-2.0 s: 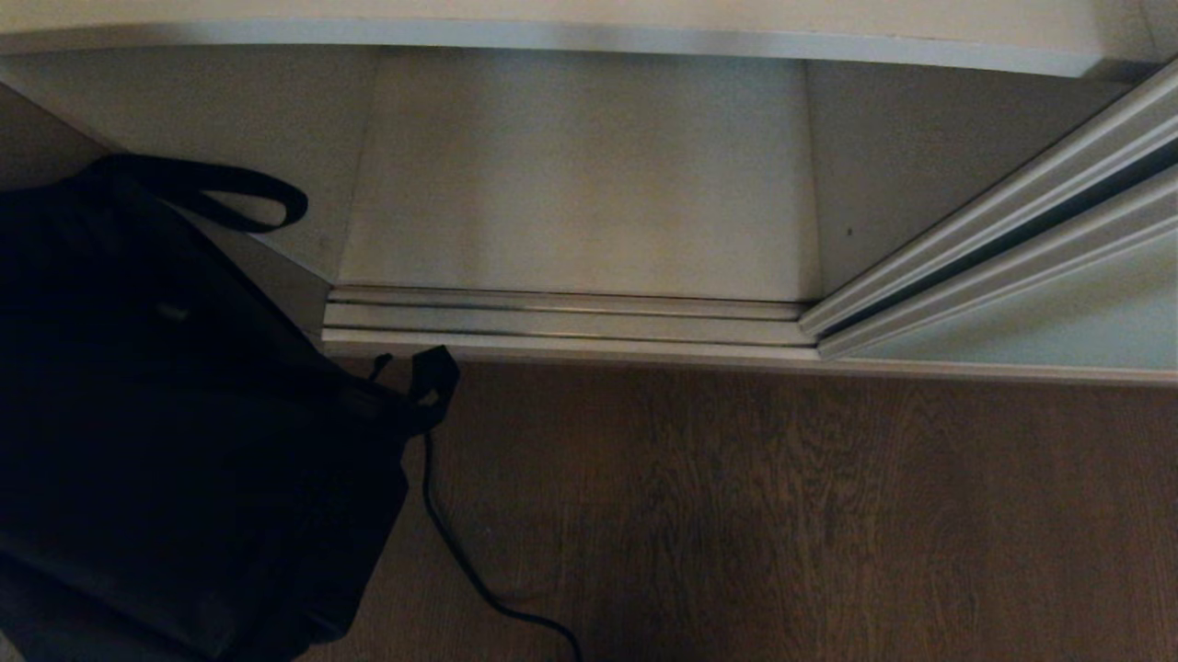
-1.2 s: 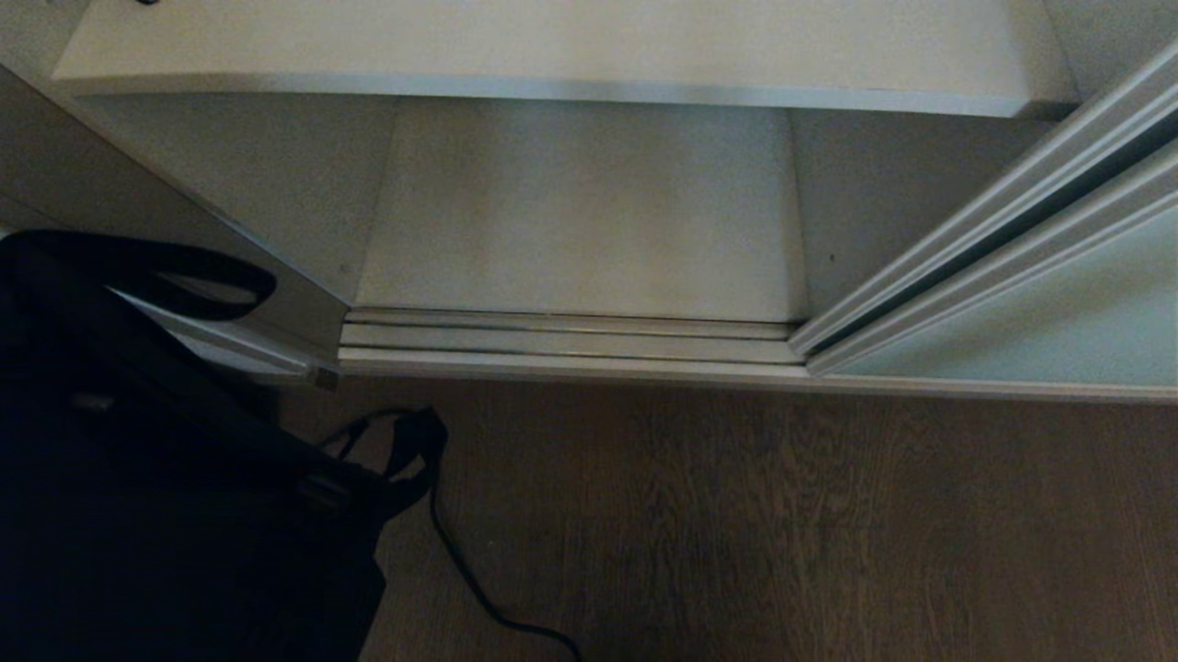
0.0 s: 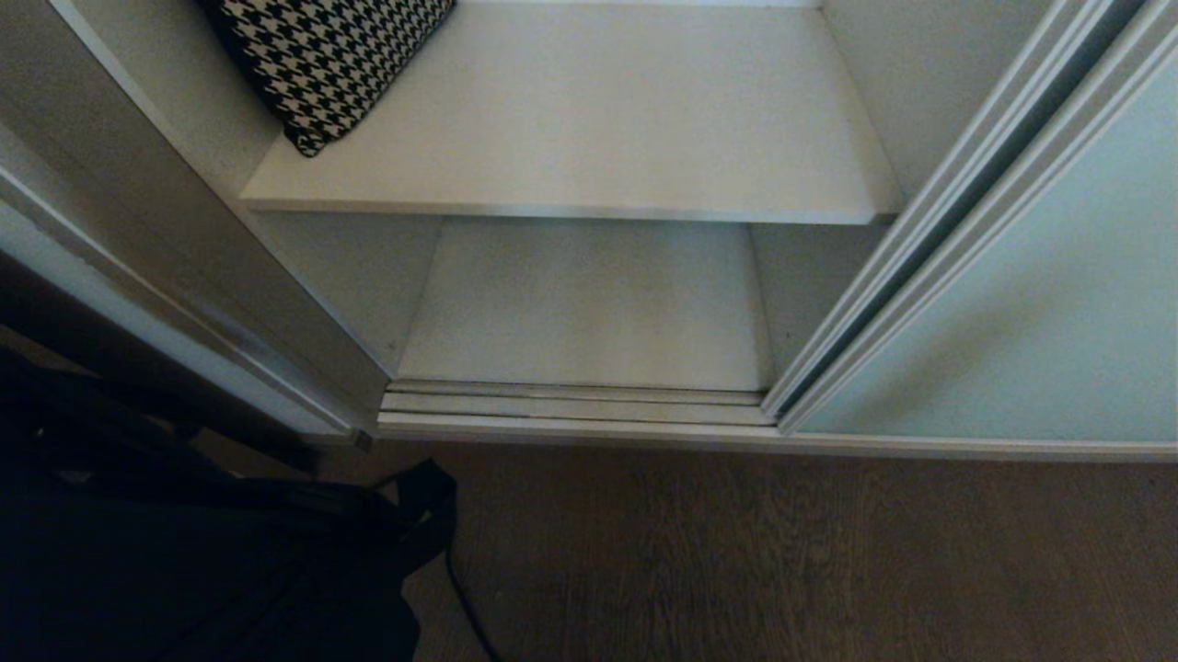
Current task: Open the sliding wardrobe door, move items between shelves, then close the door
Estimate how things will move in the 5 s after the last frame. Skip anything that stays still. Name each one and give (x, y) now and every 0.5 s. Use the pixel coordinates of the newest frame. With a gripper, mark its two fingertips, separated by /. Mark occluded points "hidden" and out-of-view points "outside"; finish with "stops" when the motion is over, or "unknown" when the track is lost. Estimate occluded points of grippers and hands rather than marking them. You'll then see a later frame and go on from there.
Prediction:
black backpack: (162, 561) (168, 581) (169, 592) (188, 574) (197, 553) (187, 544) (181, 532) (191, 493) (202, 453) (258, 376) (346, 273)
frosted sliding wardrobe door: (1044, 279) (1033, 279) (1031, 279) (1028, 279) (1027, 279) (1035, 310) (1048, 370) (1053, 423) (1058, 475) (1060, 496) (1060, 496)

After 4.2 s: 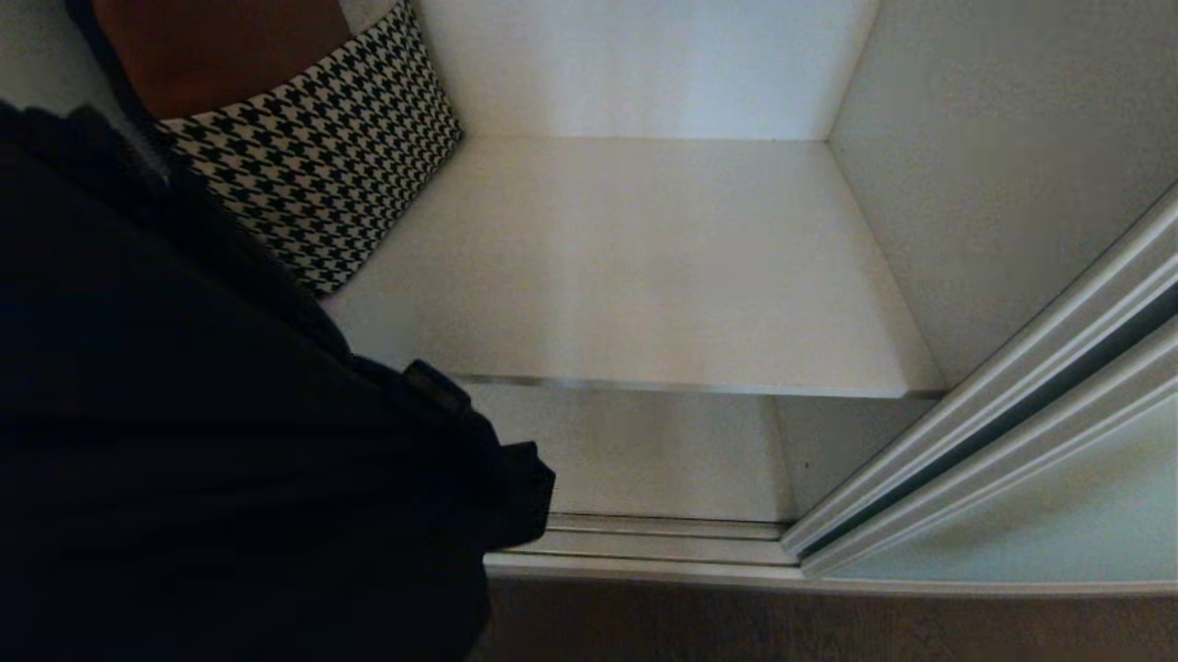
black backpack: (206, 438) (293, 335) (380, 232) (460, 138) (507, 111) (523, 132) (528, 152) (530, 162) (530, 165) (521, 187) (506, 214)
robot's left gripper: outside outside outside outside outside (427, 42)/(429, 42) (445, 102)/(447, 101) (402, 16)/(404, 16) (387, 61)/(428, 56) (367, 117)/(442, 111) (346, 194)/(436, 189)

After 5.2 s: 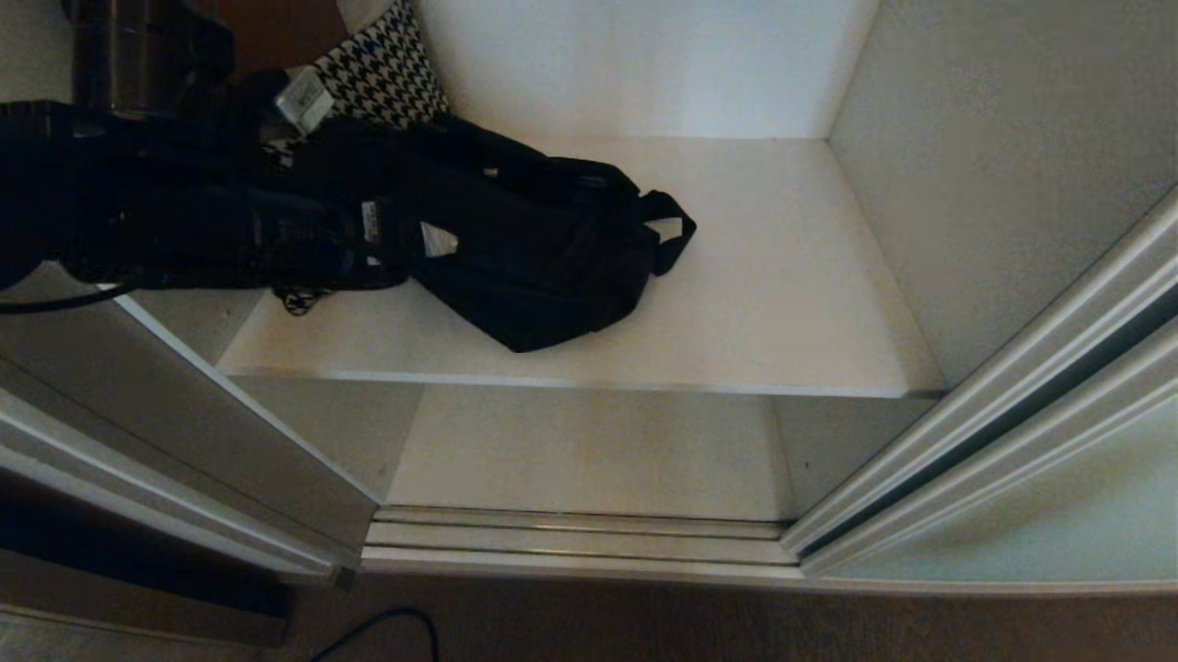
black backpack: (501, 224) (489, 230) (485, 234) (481, 235) (480, 235) (480, 237) (480, 238) (480, 239) (484, 228) (497, 187) (505, 159)
frosted sliding wardrobe door: (1060, 496) (1060, 496) (1060, 496) (1060, 496) (1060, 496) (1060, 496) (1060, 496) (1060, 496) (1057, 470) (1046, 369) (1038, 304)
robot's left gripper: (345, 237)/(436, 233) (333, 254)/(430, 250) (276, 168)/(384, 153) (227, 168)/(284, 161) (36, 256)/(38, 256) outside outside outside stops

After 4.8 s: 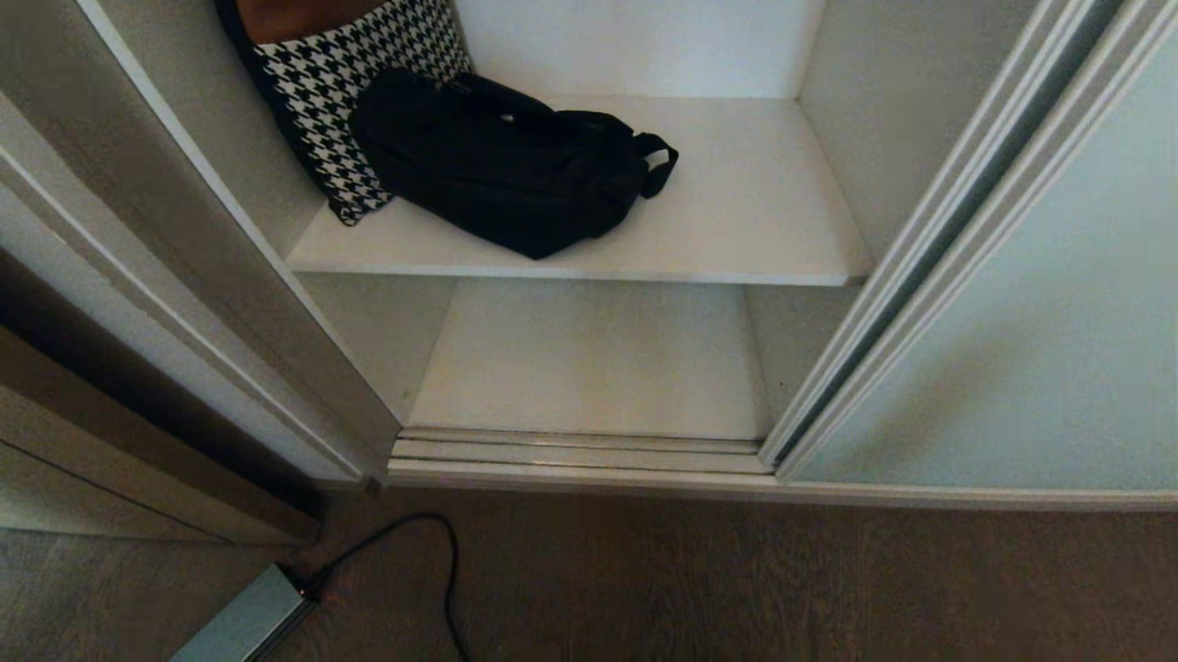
frosted sliding wardrobe door: (1040, 309) (1034, 296) (1028, 284) (1023, 274) stops
robot's right gripper: outside outside outside outside outside outside outside outside outside outside (1106, 145)/(1106, 147)

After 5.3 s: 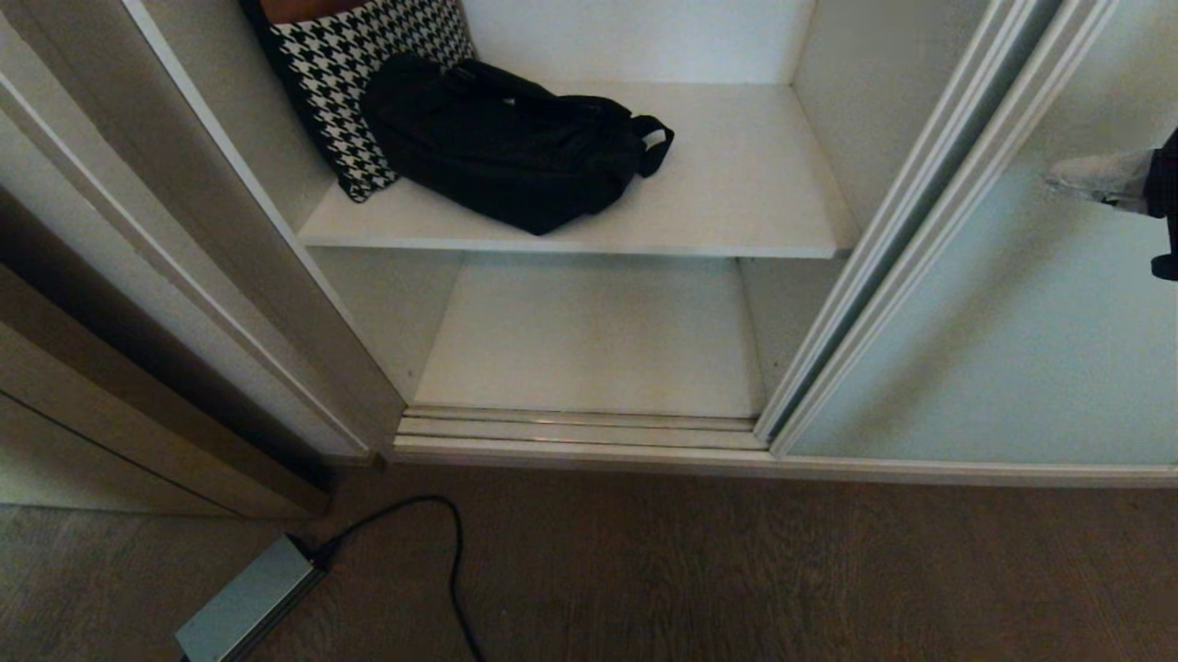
frosted sliding wardrobe door: (1023, 274) (1023, 274) (1023, 274) (1023, 274) (1018, 271) (1001, 258) (960, 243) (920, 232) (893, 225) (877, 222) (874, 221)
robot's right gripper: (1068, 152)/(1068, 154) (1030, 179)/(1030, 181) (1001, 191)/(1002, 192) (987, 197)/(987, 199) (966, 193)/(967, 195) (887, 204)/(888, 205) (791, 227)/(792, 228) (864, 230)/(865, 231) (1004, 219)/(1005, 220) outside outside

